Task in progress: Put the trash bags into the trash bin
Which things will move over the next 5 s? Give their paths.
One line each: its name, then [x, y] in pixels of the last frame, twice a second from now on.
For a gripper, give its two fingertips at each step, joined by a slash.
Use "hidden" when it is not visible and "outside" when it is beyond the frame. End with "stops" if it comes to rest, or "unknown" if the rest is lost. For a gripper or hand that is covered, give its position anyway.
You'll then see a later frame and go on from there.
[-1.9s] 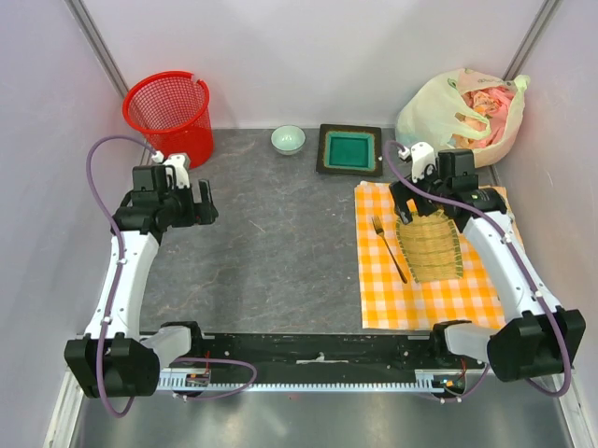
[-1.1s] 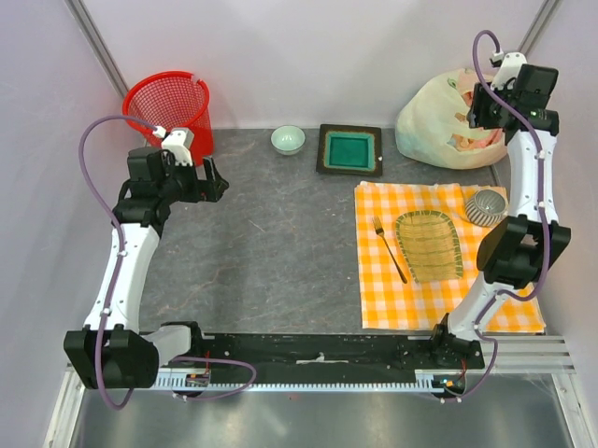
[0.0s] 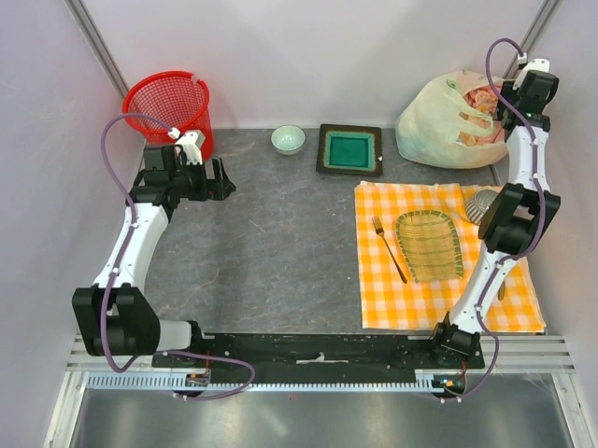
pink plastic bag: [488, 104] [489, 103] [492, 101] [497, 92] [497, 89] [468, 83] [478, 85] [472, 89] [452, 75] [427, 50] [402, 26]
large pale green plastic bag: [462, 119] [463, 119] [465, 119] [465, 122] [464, 127] [447, 124] [452, 127] [448, 130] [451, 132] [462, 135] [473, 138]
robot's left gripper: [208, 187]/[234, 187] [208, 187]/[234, 187] [208, 185]/[235, 185] [209, 185]/[235, 185] [209, 185]/[235, 185] [216, 186]/[242, 187] [217, 185]/[243, 187] [220, 184]/[246, 187] [221, 184]/[247, 186] [224, 185]/[250, 188] [208, 171]/[233, 172]
robot's right gripper: [503, 111]/[522, 113] [494, 113]/[516, 117] [507, 115]/[507, 115] [530, 82]/[530, 82] [528, 72]/[528, 72] [480, 66]/[480, 66] [520, 57]/[520, 57] [479, 73]/[479, 73] [534, 33]/[534, 33] [512, 42]/[512, 42] [467, 8]/[467, 8]

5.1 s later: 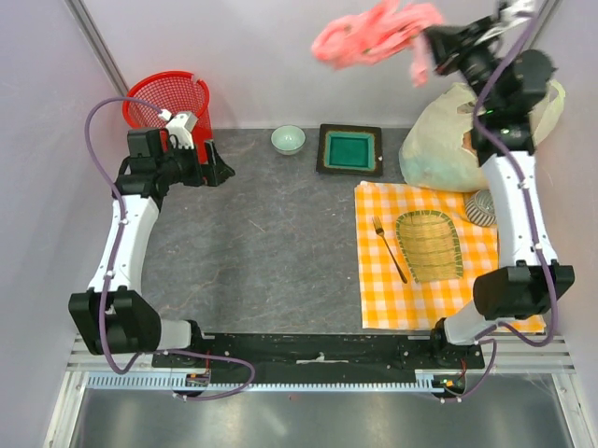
pink plastic bag: [377, 35] [271, 219] [276, 228] [273, 226] [270, 223] [278, 223] [274, 219] [264, 214] [266, 202] [290, 179] [272, 166]
robot's left gripper: [208, 169]/[233, 171] [208, 197]/[231, 205] [219, 216]/[236, 234] [216, 219]/[224, 232] [198, 233]/[198, 233] [212, 238]/[212, 238] [218, 240]/[218, 240] [219, 246]/[219, 246] [219, 236]/[219, 236] [195, 193]/[201, 200] [211, 201]/[223, 208]
robot's right gripper: [424, 28]/[424, 28] [317, 216]/[330, 194] [309, 234]/[324, 217] [302, 233]/[306, 229] [326, 214]/[326, 214] [318, 210]/[333, 192] [264, 237]/[271, 208] [270, 211]/[282, 186] [261, 217]/[265, 206] [308, 165]/[308, 165] [291, 152]/[291, 152]

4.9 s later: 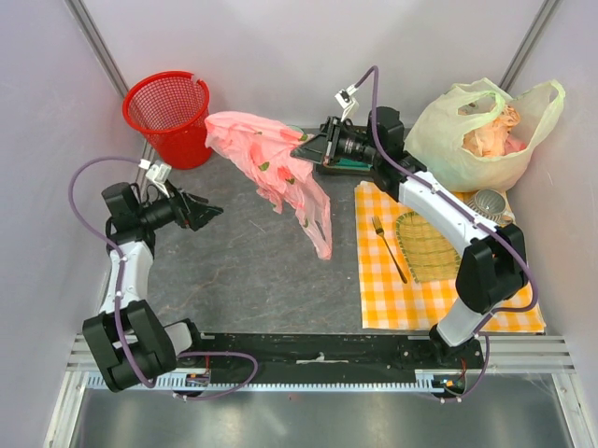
pink plastic bag: [274, 166] [261, 165] [265, 174] [269, 181] [280, 210] [292, 229] [295, 222] [296, 217] [296, 217] [298, 216] [302, 217]
robot's left gripper: [208, 200]/[222, 208] [219, 179]/[230, 191] [225, 167]/[227, 172] [199, 163]/[199, 163] [215, 218]/[227, 218] [241, 243]/[253, 264] [253, 267]/[253, 267] [228, 285]/[228, 285] [236, 276]/[236, 276] [236, 267]/[243, 278] [241, 265]/[248, 276]
robot's right gripper: [292, 153]/[292, 153] [286, 154]/[286, 154] [288, 162]/[288, 162] [319, 150]/[319, 150] [317, 192]/[317, 192] [325, 214]/[325, 214] [333, 208]/[333, 208] [321, 184]/[335, 183] [345, 199]/[365, 189] [370, 225]/[375, 223] [373, 222]/[373, 222]

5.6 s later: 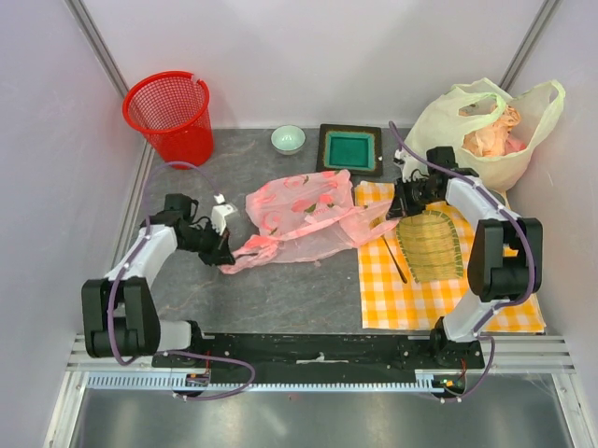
pink plastic bag: [306, 218] [280, 171] [277, 169] [294, 112] [297, 218] [312, 196] [326, 174] [347, 177] [344, 151] [354, 139] [387, 117]
red mesh trash bin: [171, 119] [171, 119] [171, 119] [171, 119] [171, 119] [171, 119] [171, 119] [171, 119] [160, 124] [200, 149] [278, 213]
robot's left gripper: [234, 261]/[234, 261] [196, 81]/[196, 81] [243, 273]/[243, 273] [221, 132]/[221, 132] [257, 217]/[257, 217] [244, 170]/[251, 178] [187, 117]/[209, 139] [168, 121]/[185, 138] [178, 137]/[179, 137] [207, 151]/[207, 151] [274, 238]/[274, 239]
robot's right gripper: [387, 217]/[387, 217] [389, 34]/[389, 34] [352, 251]/[352, 251] [366, 73]/[366, 73] [343, 194]/[343, 194] [349, 100]/[349, 100] [349, 100]/[349, 100] [352, 92]/[352, 92] [365, 68]/[365, 68] [378, 57]/[378, 57] [425, 2]/[425, 2]

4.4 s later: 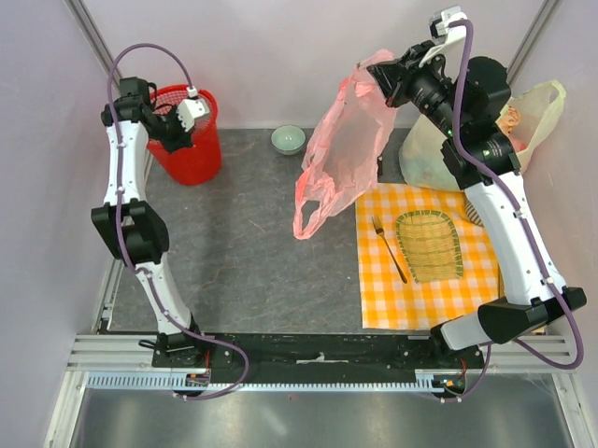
pink plastic bag: [346, 145] [385, 117] [394, 119] [381, 118] [368, 117] [343, 139] [311, 183] [302, 180] [306, 198] [313, 201] [324, 204]
red mesh trash bin: [181, 133] [274, 210] [293, 219] stops
robot's left gripper: [193, 143]/[194, 144] [264, 221]/[264, 222] [285, 237]/[280, 266] [275, 197]/[288, 237] [324, 210]/[327, 215] [272, 191]/[272, 191] [296, 186]/[296, 186] [295, 169]/[302, 188] [214, 193]/[234, 231] [244, 224]/[245, 226] [285, 224]/[285, 224]
robot's right gripper: [372, 63]/[372, 63] [419, 5]/[419, 5] [422, 7]/[422, 7] outside outside [361, 64]/[361, 64] [354, 133]/[354, 133] [378, 142]/[378, 142] [379, 139]/[379, 139] [375, 140]/[375, 140] [359, 139]/[359, 139]

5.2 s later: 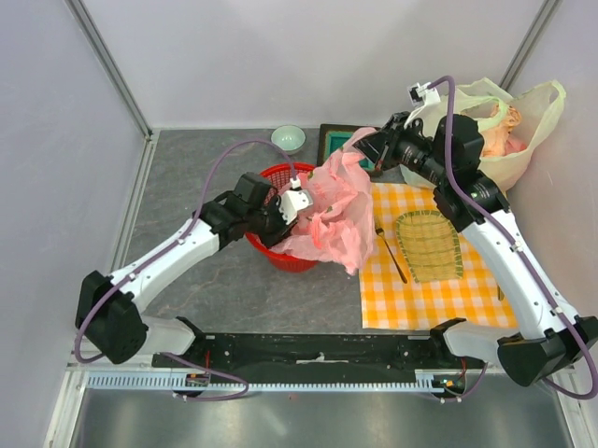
pink plastic bag: [332, 209] [325, 203] [322, 203] [320, 203] [294, 204] [281, 206] [280, 209] [283, 211] [286, 216] [289, 226] [289, 222]
red mesh trash bin: [290, 216] [288, 217] [288, 217] [288, 217] [286, 217] [281, 217] [278, 216] [278, 216] [278, 218] [277, 218] [277, 205]
robot's left gripper: [287, 232]/[290, 237] [272, 187]/[284, 214] [308, 194]/[309, 233] [300, 212]/[300, 212] [232, 232]/[232, 232] [224, 211]/[226, 218] [195, 175]/[215, 208] [251, 216]/[257, 237] [248, 262]/[248, 262] [252, 280]/[252, 280] [250, 267]/[250, 267]
robot's right gripper: [354, 140]/[354, 140] [352, 140]/[352, 140] [342, 139]/[342, 139] [332, 136]/[332, 136] [337, 152]/[337, 152] [341, 180]/[341, 180] [346, 184]/[346, 184] [347, 189]/[347, 189] [354, 193]/[354, 193] [363, 225]/[363, 225] [361, 215]/[361, 215]

